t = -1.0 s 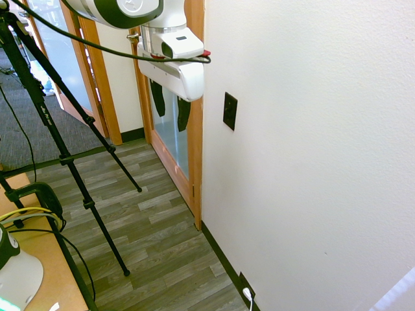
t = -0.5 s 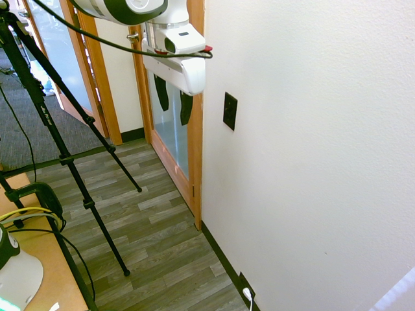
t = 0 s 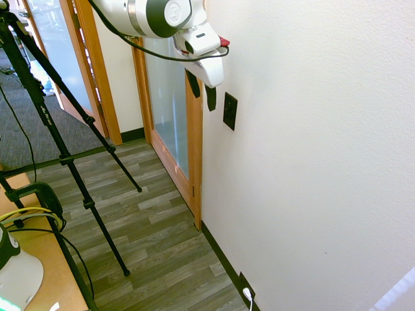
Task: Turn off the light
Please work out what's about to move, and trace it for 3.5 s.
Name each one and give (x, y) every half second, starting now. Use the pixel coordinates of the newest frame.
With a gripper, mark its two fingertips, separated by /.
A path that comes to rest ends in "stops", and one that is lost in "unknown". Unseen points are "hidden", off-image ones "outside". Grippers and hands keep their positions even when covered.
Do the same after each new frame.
gripper: (212, 107)/(199, 96) (220, 106)/(207, 96) (227, 108)/(215, 98) (230, 107)/(222, 100) (228, 105)/(226, 104) (225, 107)/(225, 107) (225, 112)/(225, 112) (227, 110)/(227, 110)

